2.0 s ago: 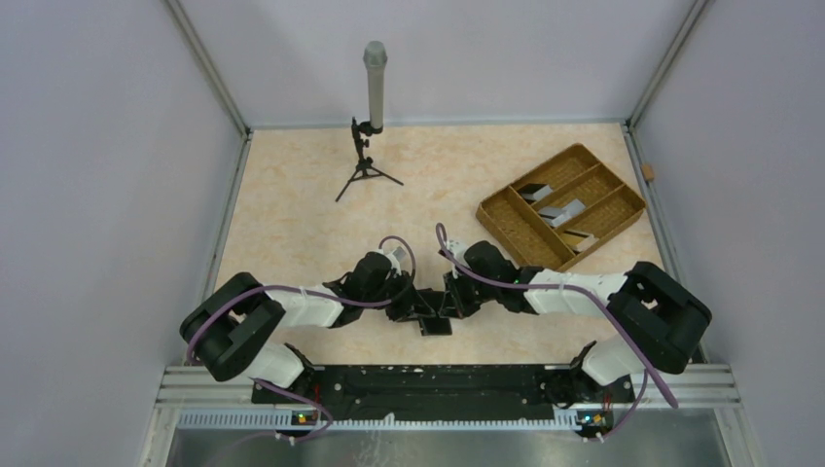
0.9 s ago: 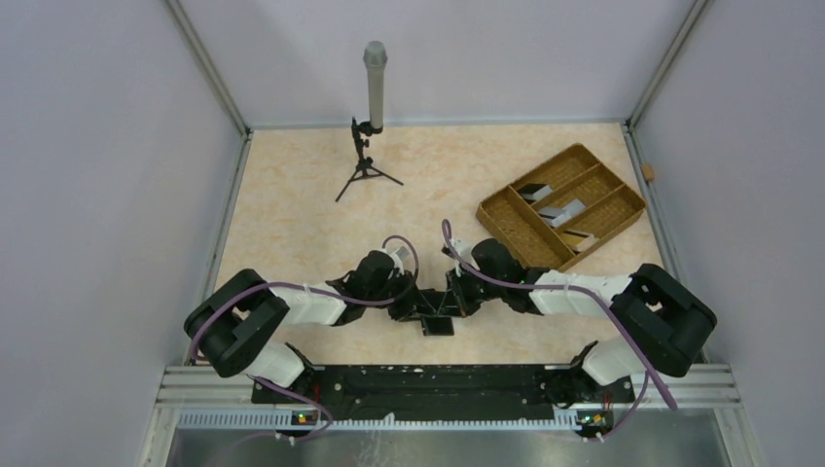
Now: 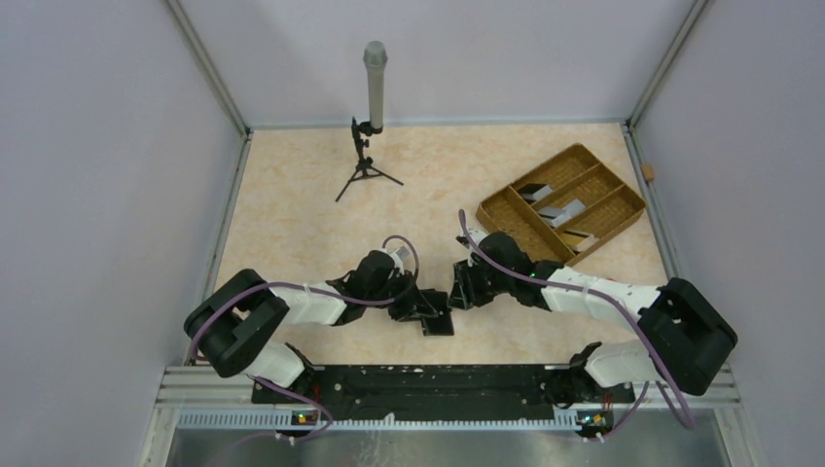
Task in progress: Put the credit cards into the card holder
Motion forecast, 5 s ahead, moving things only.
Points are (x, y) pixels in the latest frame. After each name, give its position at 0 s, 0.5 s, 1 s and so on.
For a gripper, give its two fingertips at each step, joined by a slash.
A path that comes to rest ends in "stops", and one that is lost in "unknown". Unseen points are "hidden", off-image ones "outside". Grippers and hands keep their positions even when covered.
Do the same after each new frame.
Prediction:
robot's left gripper: (434, 316)/(436, 315) (434, 316)/(436, 315) (434, 316)/(436, 315) (434, 316)/(436, 315) (434, 316)/(436, 315) (434, 316)/(436, 315) (435, 316)/(436, 315) (405, 316)/(425, 310) (410, 318)/(427, 313) (417, 318)/(431, 314) (417, 317)/(431, 314)
robot's right gripper: (448, 302)/(457, 299) (450, 303)/(451, 302) (447, 304)/(447, 303) (443, 307)/(443, 307) (442, 309)/(442, 309) (443, 311)/(443, 311) (440, 315)/(440, 315) (444, 301)/(456, 295) (445, 301)/(456, 297) (448, 305)/(456, 301) (455, 308)/(456, 307)

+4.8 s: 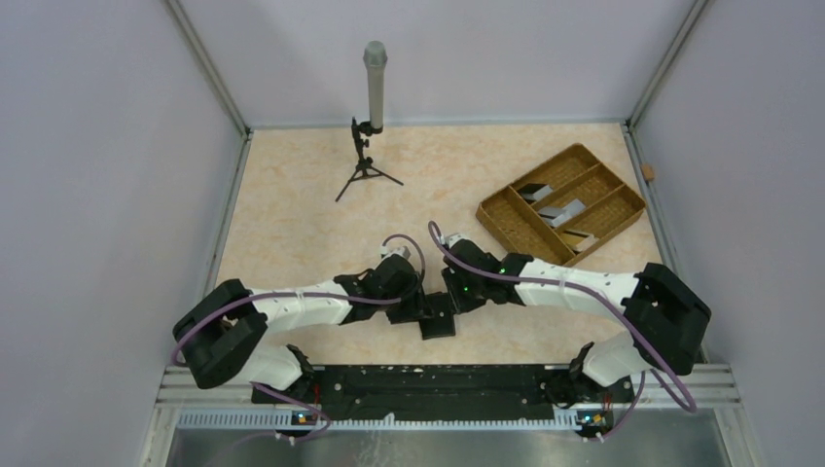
robot's right gripper: (452, 307)/(458, 304) (452, 308)/(453, 308) (442, 313)/(443, 313) (440, 314)/(440, 314) (443, 313)/(443, 312) (442, 312)/(442, 312) (440, 312)/(446, 308) (446, 308)/(450, 305) stops

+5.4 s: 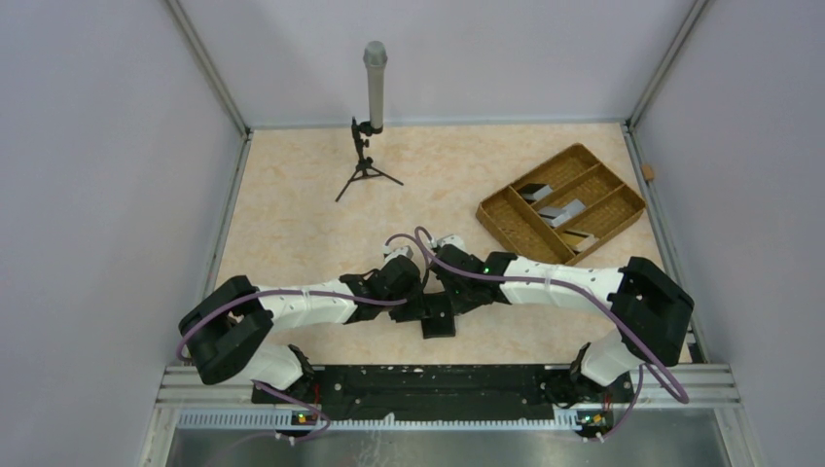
robot's right gripper: (458, 305)/(458, 305) (443, 313)/(443, 312) (446, 311)/(446, 311) (446, 311)/(446, 311) (444, 311)/(444, 311) (443, 311)/(443, 311) (445, 311)/(447, 311) (446, 311)/(449, 310) (445, 311)/(450, 310) (446, 308)/(454, 306) (456, 314)/(465, 312)

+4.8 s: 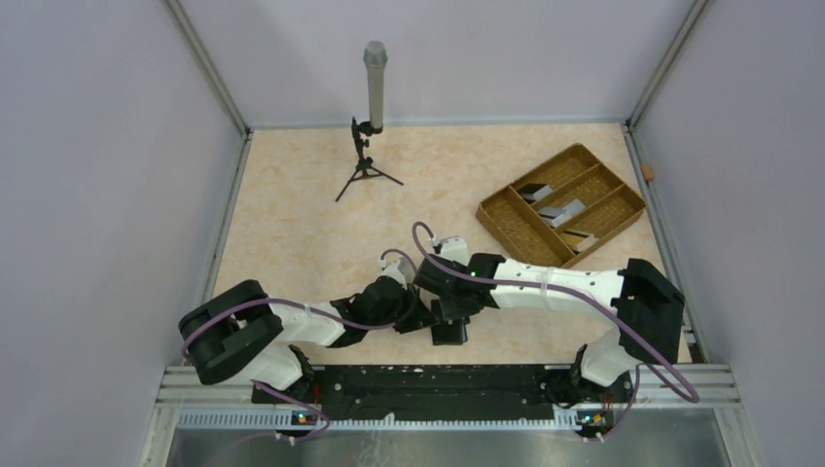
robot's right gripper: (451, 311)/(459, 309) (465, 320)/(470, 318) (465, 317)/(466, 317) (463, 320)/(463, 320) (451, 322)/(451, 322) (451, 321)/(451, 321) (451, 320)/(451, 320) (450, 321)/(450, 321) (449, 325)/(449, 325) (452, 318)/(452, 318) (446, 314)/(446, 314)

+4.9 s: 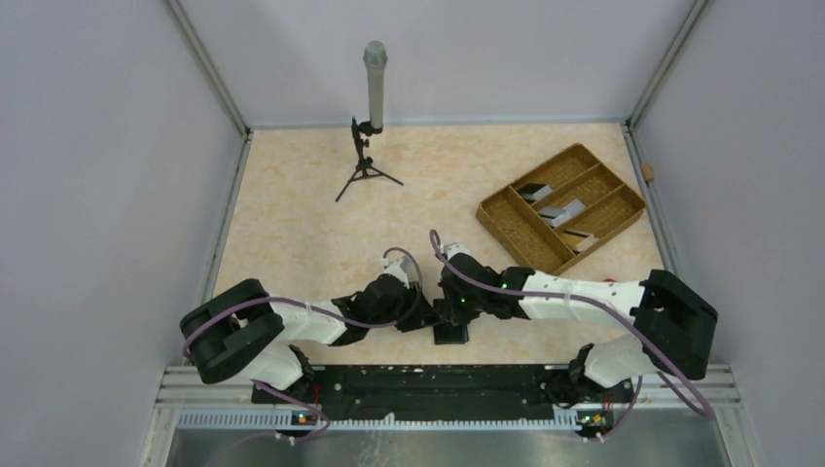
robot's right gripper: (446, 315)/(446, 315) (458, 304)/(470, 301) (464, 320)/(475, 317) (464, 316)/(471, 314) (467, 316)/(467, 315) (465, 318)/(465, 318) (457, 317)/(457, 317) (451, 320)/(451, 320) stops

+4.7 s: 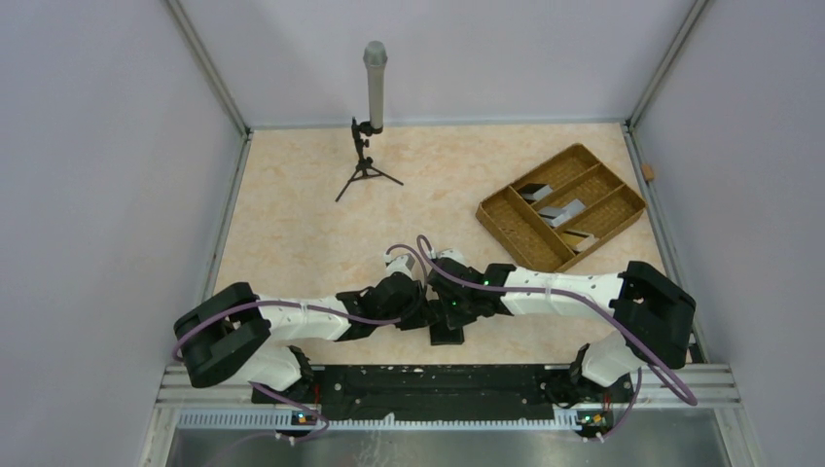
black leather card holder: (446, 323) (446, 323) (446, 323) (446, 323) (448, 320) (450, 317) (453, 316) (458, 312) (460, 311) (464, 306) (468, 299)
robot's left gripper: (430, 319)/(437, 318) (430, 319)/(437, 318) (430, 319)/(437, 318) (430, 319)/(437, 318) (430, 320)/(436, 318) (430, 320)/(437, 319) (430, 320)/(438, 319) (428, 313)/(439, 312) (438, 302)/(448, 300) (424, 292)/(443, 289) (370, 254)/(402, 244)
robot's right gripper: (449, 322)/(449, 322) (449, 323)/(449, 323) (449, 322)/(449, 322) (447, 321)/(447, 321) (450, 319)/(450, 319) (452, 317)/(452, 317) (453, 318)/(453, 318) (458, 312)/(458, 312) (457, 311)/(457, 311) (460, 302)/(460, 302) (457, 243)/(472, 243)

